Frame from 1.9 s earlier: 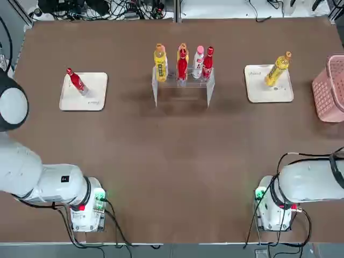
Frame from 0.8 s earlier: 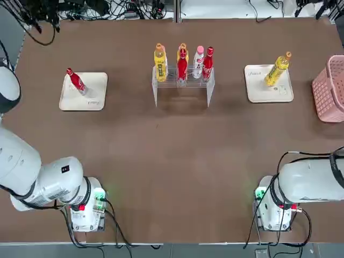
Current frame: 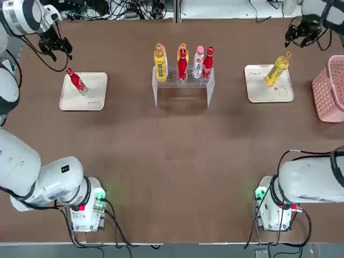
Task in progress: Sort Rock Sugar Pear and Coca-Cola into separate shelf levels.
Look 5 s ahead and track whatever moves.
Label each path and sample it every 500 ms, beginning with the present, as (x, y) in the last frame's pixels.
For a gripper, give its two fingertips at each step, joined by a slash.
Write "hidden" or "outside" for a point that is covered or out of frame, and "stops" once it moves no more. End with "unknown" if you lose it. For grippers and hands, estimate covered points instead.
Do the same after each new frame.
red Coca-Cola bottle: (77, 82) (77, 82) (77, 82) (77, 81) (90, 61) (109, 41) (139, 48) (149, 51) (158, 58) (156, 63) (157, 64)
left gripper: (55, 61)/(71, 59) (61, 71)/(74, 69) (65, 75)/(74, 74) (66, 74)/(74, 72) (80, 49)/(87, 48) (99, 25)/(107, 24) (132, 32)/(140, 31) (142, 37)/(151, 35) (152, 43)/(160, 42) (150, 50)/(159, 49) (151, 51)/(159, 49)
right gripper: (286, 47)/(301, 47) (283, 53)/(297, 54) (281, 60)/(295, 60) (281, 63)/(291, 63) (281, 62)/(291, 63) (282, 61)/(290, 62) (283, 60)/(292, 61) (284, 59)/(292, 60) (284, 59)/(292, 60) (284, 58)/(291, 59) (284, 55)/(291, 56)

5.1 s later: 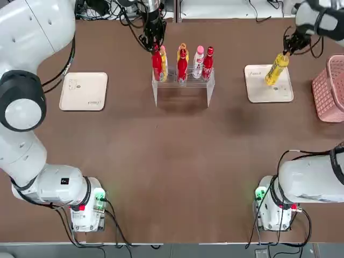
yellow pear drink bottle: (277, 68) (277, 52) (254, 50) (231, 48) (208, 46) (207, 48) (204, 56) (202, 62) stops
left gripper: (152, 51)/(160, 49) (154, 51)/(162, 49) (152, 52)/(162, 47) (150, 53)/(162, 44) (147, 54)/(162, 41) (117, 22)/(131, 10) outside outside outside outside outside
right gripper: (284, 54)/(291, 55) (284, 33)/(291, 34) (260, 31)/(267, 32) (235, 29)/(243, 30) (211, 27)/(218, 28) (209, 31)/(216, 31) (206, 40)/(213, 40) (204, 47)/(211, 47) (201, 43)/(216, 45) (220, 21)/(237, 23) (263, 6)/(282, 8)

